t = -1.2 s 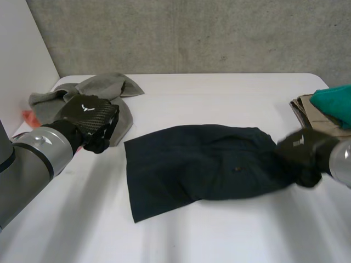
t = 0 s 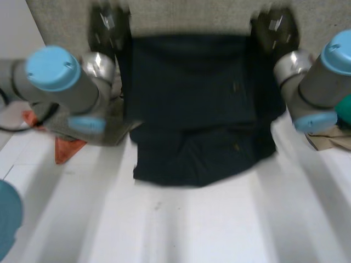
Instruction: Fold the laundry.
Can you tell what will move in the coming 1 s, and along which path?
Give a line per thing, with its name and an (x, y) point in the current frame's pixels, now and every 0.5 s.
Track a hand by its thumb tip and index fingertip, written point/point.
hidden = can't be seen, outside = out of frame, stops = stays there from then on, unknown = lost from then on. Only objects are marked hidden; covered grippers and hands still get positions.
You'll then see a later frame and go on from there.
dark shorts: (197, 107) (183, 90) (205, 187)
left robot hand: (124, 42)/(127, 32) (126, 86)/(129, 75) (138, 224)/(132, 211)
right robot hand: (257, 42)/(253, 31) (253, 77)/(248, 67) (281, 209)/(275, 197)

